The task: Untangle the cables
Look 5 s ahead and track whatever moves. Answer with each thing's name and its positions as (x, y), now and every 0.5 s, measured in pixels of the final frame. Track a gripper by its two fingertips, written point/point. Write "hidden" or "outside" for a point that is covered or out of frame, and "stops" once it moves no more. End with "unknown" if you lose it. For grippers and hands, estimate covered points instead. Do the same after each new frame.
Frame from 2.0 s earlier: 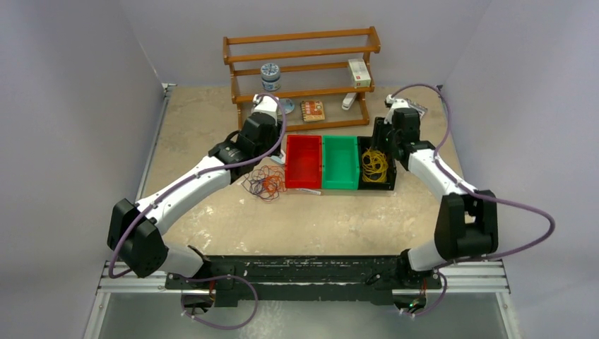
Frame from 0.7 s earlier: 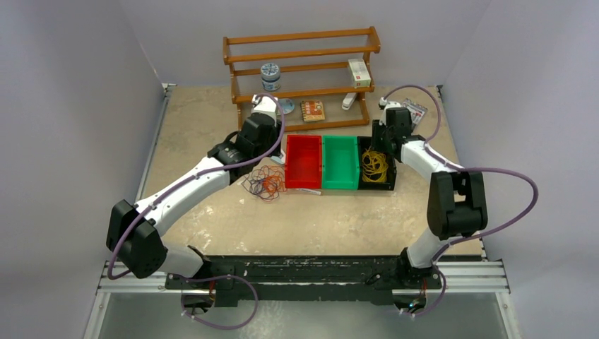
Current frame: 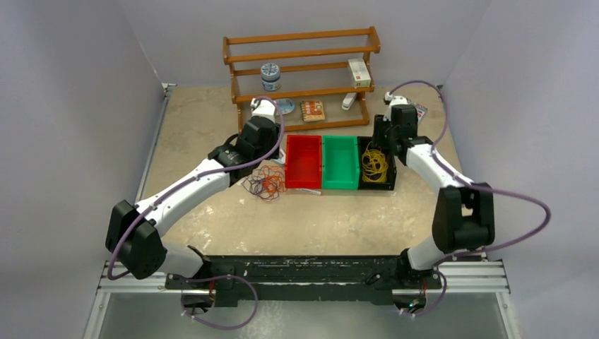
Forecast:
purple cable: (258, 185) (258, 185) (258, 185) (258, 185) (258, 185) (257, 184) (255, 178) (250, 167) (250, 156) (251, 141) (240, 126)
robot's left gripper: (264, 143)/(276, 144) (252, 151)/(265, 151) (239, 160)/(254, 158) (240, 179)/(253, 177) (245, 178)/(250, 177) (246, 175)/(246, 174) (240, 146)/(241, 145) (240, 122)/(241, 122) (242, 107)/(243, 106) (240, 90)/(241, 90) (226, 63)/(228, 63)
robot's right gripper: (373, 138)/(384, 138) (374, 126)/(392, 125) (363, 125)/(384, 121) (356, 130)/(375, 125) (355, 131)/(373, 126) (357, 130)/(376, 126) (352, 126)/(372, 117) (311, 136)/(327, 122) (268, 141)/(281, 125) (243, 141)/(252, 126) (237, 155)/(241, 149)

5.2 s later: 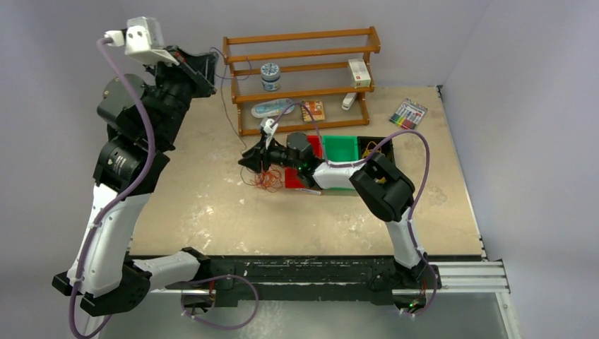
purple cable: (234, 122) (224, 109) (217, 105) (210, 101) (205, 102) (203, 109) (203, 109) (204, 111) (207, 127) (216, 127) (226, 121)
robot's left gripper: (214, 52)/(215, 52) (186, 23)/(187, 22) outside outside (141, 1)/(143, 0) (144, 4)/(146, 3) (144, 5)/(145, 4) (146, 10)/(148, 9) (153, 51)/(155, 51) (178, 89)/(179, 89) (203, 114)/(204, 114)
robot's right gripper: (238, 161)/(242, 155) (242, 173)/(245, 168) (245, 182)/(248, 177) (247, 183)/(251, 175) (250, 167)/(260, 150) (242, 164)/(251, 146) (234, 169)/(240, 153) (228, 156)/(229, 154) (231, 128)/(231, 128) (238, 113)/(238, 113) (238, 85)/(238, 85)

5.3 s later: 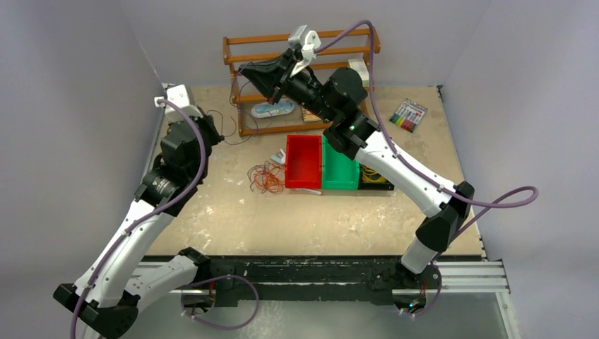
purple cable: (233, 117) (277, 131) (334, 119) (344, 129) (344, 137) (343, 145) (340, 151) (339, 162) stops
robot's left gripper: (209, 116)/(210, 115) (246, 112)/(247, 111) (307, 123)/(308, 123) (334, 131)/(335, 132) (332, 137)/(336, 138) (323, 133)/(332, 134) (278, 119)/(292, 120) (259, 124)/(274, 125) stops
robot's right gripper: (240, 66)/(240, 66) (275, 80)/(275, 80) (350, 92)/(350, 92) (369, 104)/(369, 104) (362, 112)/(362, 112) (362, 114)/(362, 114) (348, 123)/(348, 123) (342, 130)/(342, 130) (350, 132)/(350, 132) (339, 140)/(339, 140) (330, 143)/(330, 143)

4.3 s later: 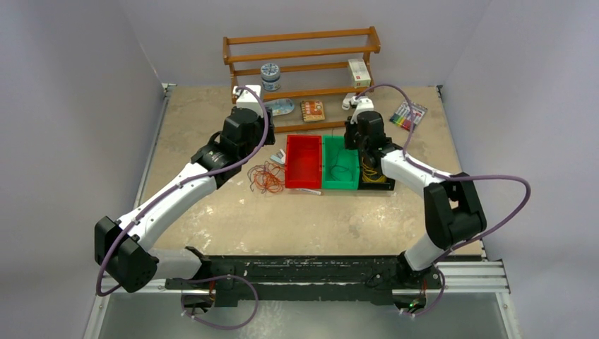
robot's left gripper: (257, 124)/(273, 125) (257, 126)/(272, 127) (257, 126)/(273, 127) (257, 126)/(273, 128) (258, 127)/(273, 128) (258, 127)/(273, 128) (259, 131)/(274, 132) (254, 162)/(267, 161) (242, 167)/(255, 165) (248, 172)/(258, 170) (253, 170)/(254, 170)
robot's right gripper: (345, 135)/(345, 135) (331, 143)/(331, 143) (328, 146)/(328, 146) (336, 151)/(336, 151) (342, 151)/(343, 151) (335, 150)/(344, 148) (335, 139)/(350, 135) (325, 138)/(340, 132) stops

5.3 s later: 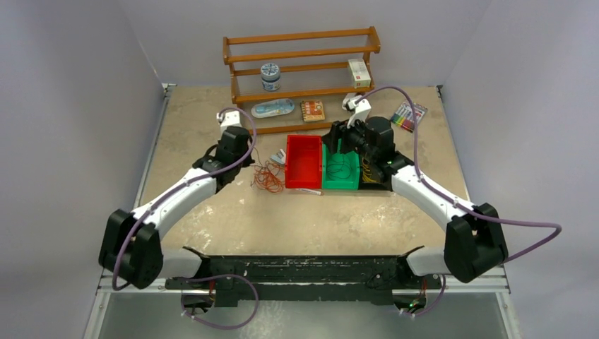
purple cable: (263, 171) (242, 147) (251, 142) (248, 143) (254, 141) (248, 133) (240, 129) (234, 125) (228, 121) (212, 105) (195, 79)
orange cable: (268, 177) (241, 158) (260, 162) (252, 163) (260, 164) (252, 165) (248, 168) (250, 170) (249, 170) (251, 174) (248, 182)
robot's left gripper: (245, 154)/(245, 154) (235, 124)/(236, 124) (237, 112)/(238, 112) (243, 111)/(245, 111) (247, 112)/(248, 112) (247, 89)/(248, 89) (229, 77)/(230, 77) (217, 68)/(218, 68) (202, 61)/(203, 61) (192, 61)/(193, 61) (157, 36)/(159, 36)
robot's right gripper: (322, 137)/(336, 131) (308, 131)/(321, 121) (264, 147)/(275, 131) (241, 142)/(251, 120) (231, 138)/(238, 119) (229, 146)/(231, 142) (230, 160)/(231, 158) (235, 169)/(235, 168) (234, 167)/(234, 166) (234, 167)/(234, 167) (245, 187)/(245, 187)

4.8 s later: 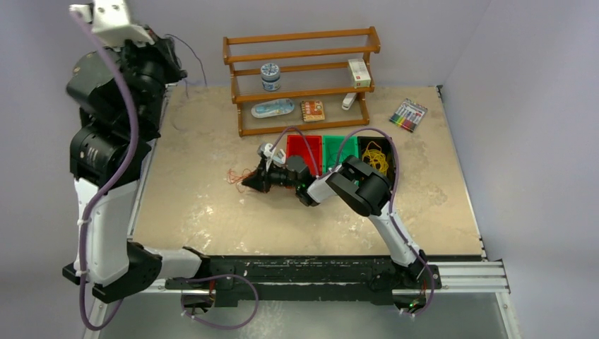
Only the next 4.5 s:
purple cable: (190, 71) (206, 93) (192, 89) (221, 86) (249, 85) (300, 102) (330, 117) (336, 128) (341, 139) (340, 154)
robot's left gripper: (168, 37)/(169, 36) (167, 39)/(169, 39) (177, 46)/(179, 46) (199, 50)/(201, 50) (245, 55)/(246, 55) (294, 71)/(295, 71) (329, 86)/(330, 86) (342, 91)/(343, 91) (345, 112)/(346, 112) (349, 119)/(350, 119)
robot's right gripper: (242, 183)/(242, 182) (241, 183)/(244, 177) (245, 172)/(252, 156) (270, 153)/(285, 137) (331, 127)/(351, 119) (357, 128)/(379, 127) (369, 129)/(391, 131) (370, 131)/(393, 135) stops

